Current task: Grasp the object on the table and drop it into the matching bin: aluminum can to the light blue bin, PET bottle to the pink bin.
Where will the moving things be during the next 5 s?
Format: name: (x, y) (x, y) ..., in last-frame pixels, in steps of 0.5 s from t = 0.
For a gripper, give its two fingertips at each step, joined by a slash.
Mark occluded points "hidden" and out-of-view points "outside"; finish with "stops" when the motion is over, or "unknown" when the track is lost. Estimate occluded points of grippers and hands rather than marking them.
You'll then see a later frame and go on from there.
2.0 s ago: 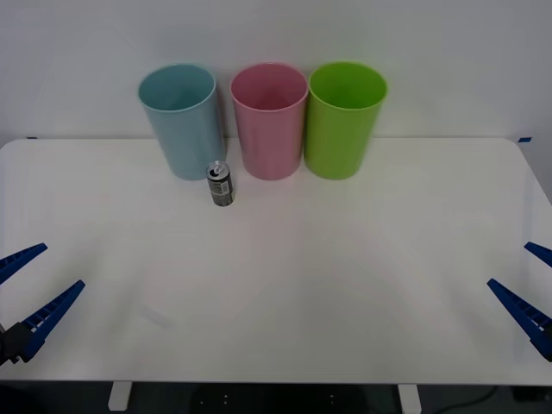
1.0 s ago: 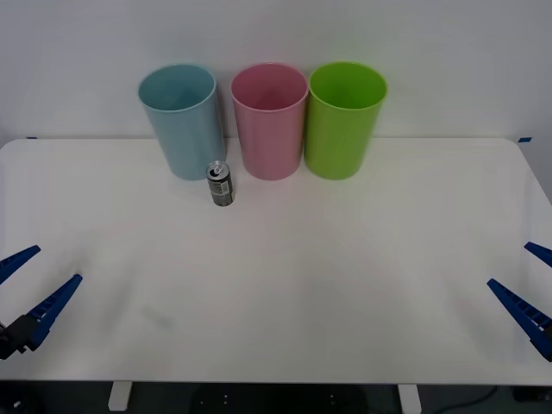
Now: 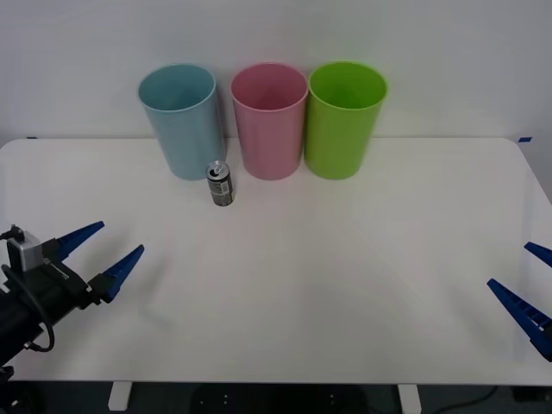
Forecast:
robot's left gripper: (138, 246)/(101, 226) (156, 228)/(121, 210) (176, 215)/(139, 200) (192, 210)/(156, 198) (210, 200)/(172, 189) (228, 192)/(189, 182) (237, 185)/(199, 174) (245, 184)/(206, 173) (244, 184)/(206, 173) (229, 179)/(220, 177) (227, 178)/(225, 177)

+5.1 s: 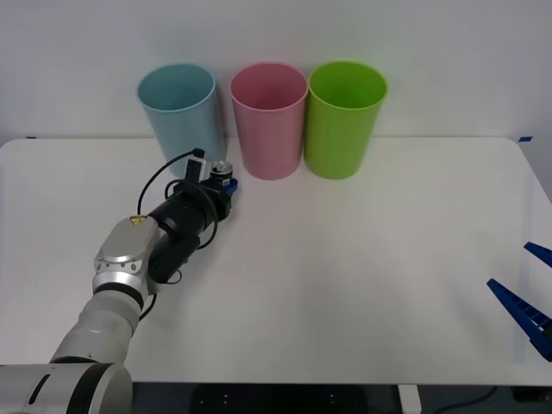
black aluminum can: (221, 185) (199, 182) (171, 178) (155, 164) (140, 135) (125, 102) (122, 75) (140, 56) (157, 37) (165, 37) hidden
robot's left gripper: (227, 178)/(225, 177) (206, 173)/(204, 173) (178, 168)/(176, 167) (161, 153)/(159, 152) (145, 136)/(142, 135) (126, 94)/(124, 94) (125, 55)/(123, 55) (139, 32)/(137, 32) (163, 26)/(160, 26) (174, 26)/(171, 26) (186, 25)/(159, 25)

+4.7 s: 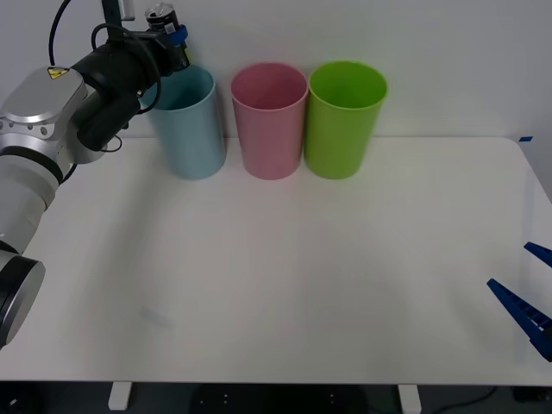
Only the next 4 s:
robot's left gripper: (175, 26)/(171, 26) (192, 25)/(153, 26) (190, 26)/(147, 29) (168, 38)/(129, 43) (131, 79)/(95, 78) (84, 137)/(47, 122) (57, 179)/(22, 154) (42, 213)/(8, 182) (35, 227)/(3, 194)

